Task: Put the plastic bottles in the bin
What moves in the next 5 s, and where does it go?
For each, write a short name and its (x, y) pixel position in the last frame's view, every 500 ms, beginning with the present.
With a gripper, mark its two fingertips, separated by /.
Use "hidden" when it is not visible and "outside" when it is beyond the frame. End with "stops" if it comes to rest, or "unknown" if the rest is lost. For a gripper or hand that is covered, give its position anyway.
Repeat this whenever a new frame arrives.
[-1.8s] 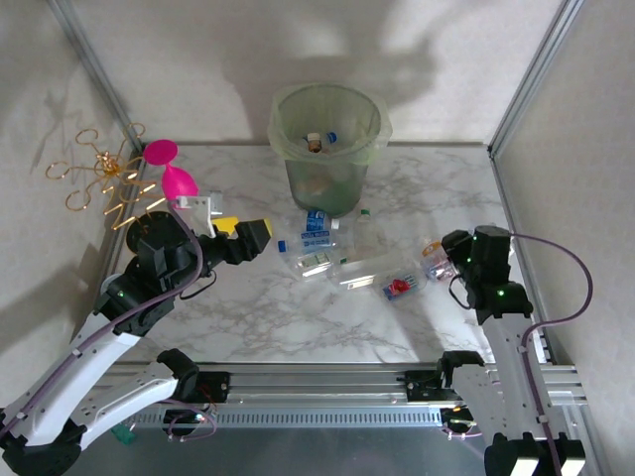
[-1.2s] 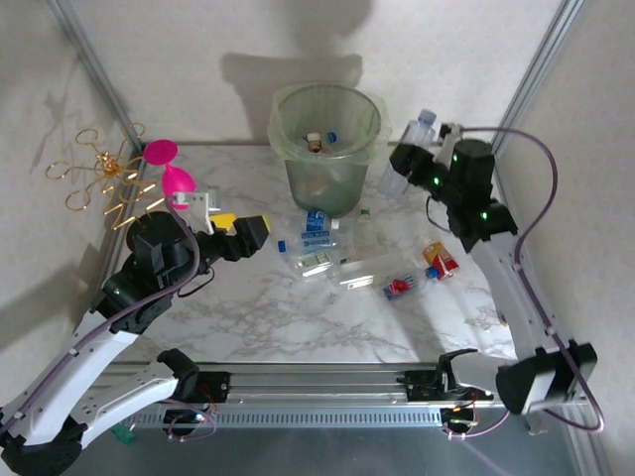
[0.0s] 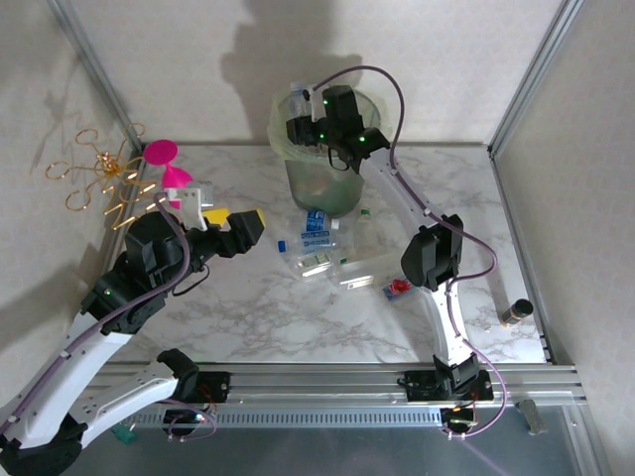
bluish clear bottle: (301, 118) (309, 142) stops
square clear bottle with white and green label: (319, 264) (319, 264) (319, 264) (319, 264) (319, 264) (319, 264) (321, 264) (324, 267) (326, 260) (326, 242) (318, 217)
robot's left gripper: (229, 210)/(260, 210) (232, 210)/(263, 210) (231, 209)/(262, 210) (230, 210)/(262, 211) (262, 230)/(294, 234) (296, 242)/(325, 252) (302, 245)/(329, 257) (314, 259)/(338, 270) (316, 270)/(334, 279) (315, 257)/(331, 264) (305, 221)/(323, 227)
robot's right gripper: (292, 126)/(310, 122) (294, 132)/(318, 125) (298, 128)/(314, 124) (314, 98)/(343, 91) (369, 180)/(398, 180) (386, 204)/(415, 207) (389, 208)/(418, 210) (390, 210)/(419, 212) (390, 211)/(419, 212) (384, 212)/(413, 213) (344, 210)/(366, 205)

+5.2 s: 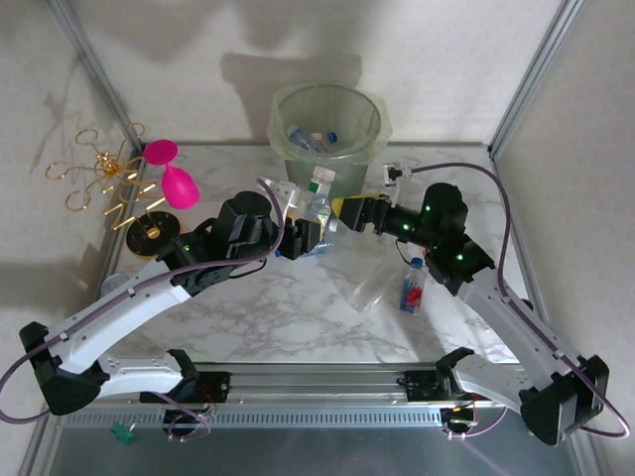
square clear bottle with white and green label: (315, 206) (315, 209) (331, 178) (353, 119) (350, 109) (344, 122) hidden (325, 132) stops
robot's left gripper: (301, 218)/(319, 225) (306, 223)/(323, 231) (287, 213)/(319, 226) (245, 193)/(282, 202) (252, 195)/(289, 205) (253, 196)/(290, 206) (256, 199)/(293, 209) (250, 200)/(288, 209) (242, 214)/(276, 223) (250, 223)/(285, 233) (247, 226)/(281, 236)
robot's right gripper: (334, 204)/(349, 201) (315, 189)/(322, 190) (325, 168)/(332, 169) (368, 72)/(379, 75) (352, 85)/(364, 86) (337, 99)/(349, 97) (322, 107)/(351, 100) (319, 93)/(340, 89) (356, 160)/(383, 161) (368, 251)/(391, 267) (370, 267)/(395, 288)

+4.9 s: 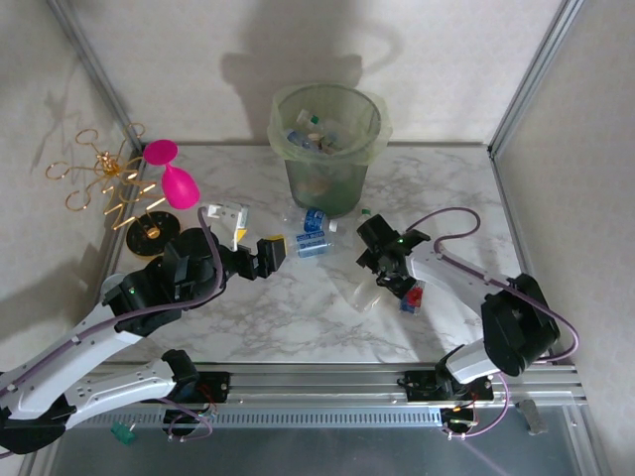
tall clear rectangular bottle: (377, 281) (377, 281) (373, 277) (380, 263) (378, 176) (362, 128) (343, 114) (327, 113) (322, 127) stops
robot's left gripper: (248, 226)/(282, 236) (246, 228)/(280, 238) (245, 228)/(279, 238) (243, 226)/(277, 235) (227, 215)/(263, 218) (235, 230)/(270, 225) (254, 235)/(288, 234) (256, 235)/(290, 234) (255, 231)/(289, 230) (247, 222)/(282, 222) (237, 218)/(272, 221)
robot's right gripper: (370, 265)/(395, 286) (367, 268)/(391, 287) (368, 271)/(385, 284) (374, 255)/(389, 267) (365, 174)/(382, 181) (352, 80)/(371, 85) (333, 83)/(350, 86) (320, 112)/(334, 115) (319, 110)/(338, 115) (335, 99)/(349, 102) (356, 130)/(376, 132)

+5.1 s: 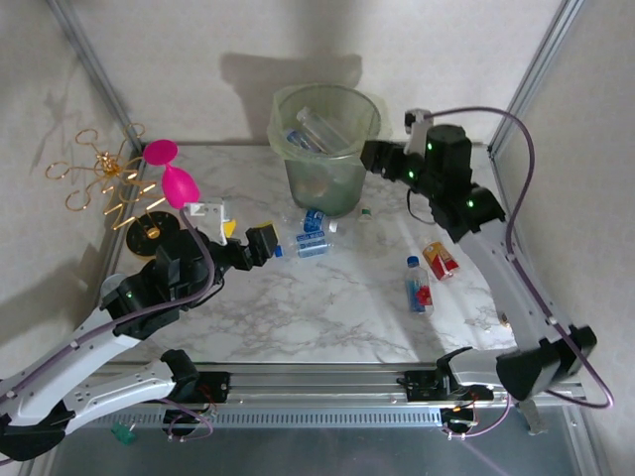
blue-capped bottle with red flower label: (418, 287) (418, 287) (418, 287) (413, 285) (408, 283) (407, 283) (408, 275) (400, 218) (373, 130) (360, 94) (358, 94)
robot's right gripper: (365, 146)/(385, 149) (396, 239)/(427, 251) (400, 270)/(433, 284) (394, 272)/(420, 284) (395, 276)/(420, 288) (399, 272)/(420, 284) (401, 272)/(416, 280) (392, 218)/(406, 225) (367, 111)/(382, 116) (341, 87)/(356, 88) (339, 95)/(356, 92)

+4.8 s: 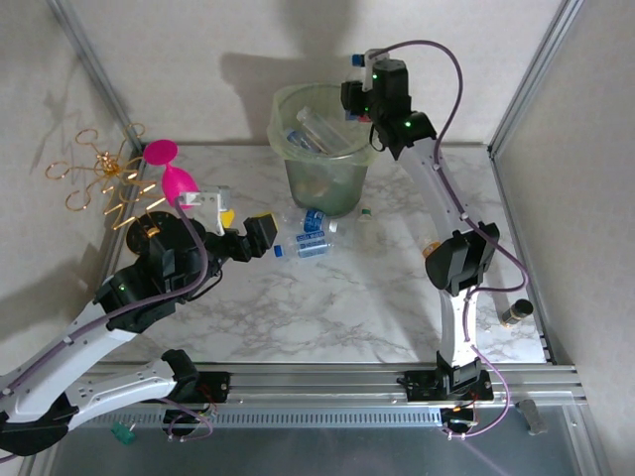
blue-capped bottle with red flower label: (358, 94) hidden hidden (350, 123) stops
clear bottle with green neck band: (370, 234) (370, 234) (370, 234) (370, 234) (370, 234) (370, 234) (370, 233) (373, 227) (383, 207) (375, 161) (345, 119)
robot's left gripper: (235, 211)/(270, 213) (238, 211)/(274, 213) (237, 211)/(272, 213) (225, 212)/(259, 214) (222, 225)/(256, 227) (222, 231)/(256, 233) (222, 234)/(256, 237) (225, 234)/(259, 237) (225, 231)/(258, 232) (234, 224)/(267, 225) (246, 237)/(277, 235)
robot's right gripper: (348, 88)/(365, 87) (335, 102)/(361, 96) (330, 105)/(353, 99) (347, 91)/(373, 87) (363, 196)/(391, 198) (355, 226)/(387, 230) (355, 228)/(381, 231) (364, 226)/(380, 229) (380, 205)/(397, 209) (371, 162)/(388, 162) (332, 106)/(348, 105)

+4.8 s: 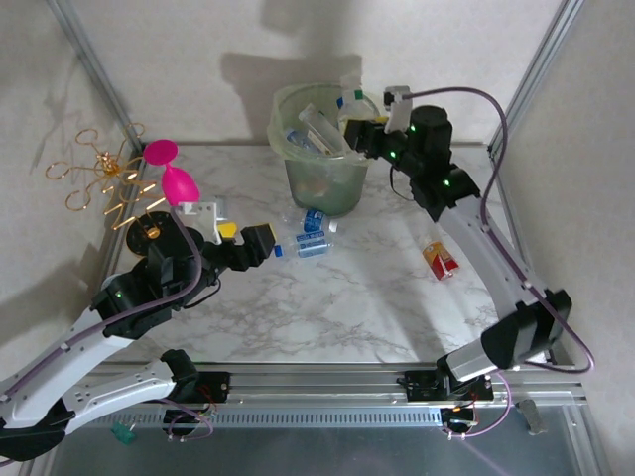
clear bottle with green neck band: (356, 120) (329, 116) (311, 119) (310, 132) (312, 139) stops
blue-capped bottle with light blue label: (306, 245) (306, 245) (306, 245) (306, 245) (306, 245) (306, 245) (306, 245) (310, 251) (312, 249) (312, 229) (310, 206)
robot's left gripper: (237, 224)/(270, 224) (238, 245)/(264, 236) (239, 229)/(265, 221) (238, 225)/(267, 219) (258, 223)/(290, 223) (283, 226)/(314, 235) (295, 229)/(326, 242) (303, 234)/(331, 247) (307, 251)/(323, 258) (308, 227)/(324, 233) (307, 203)/(322, 209)
robot's right gripper: (348, 123)/(365, 122) (315, 100)/(331, 98) (297, 128)/(311, 124) (299, 134)/(317, 130) (328, 102)/(359, 95) (363, 149)/(393, 143) (377, 166)/(409, 157) (376, 170)/(409, 161) (376, 170)/(410, 162) (378, 169)/(410, 164) (350, 178)/(374, 177)

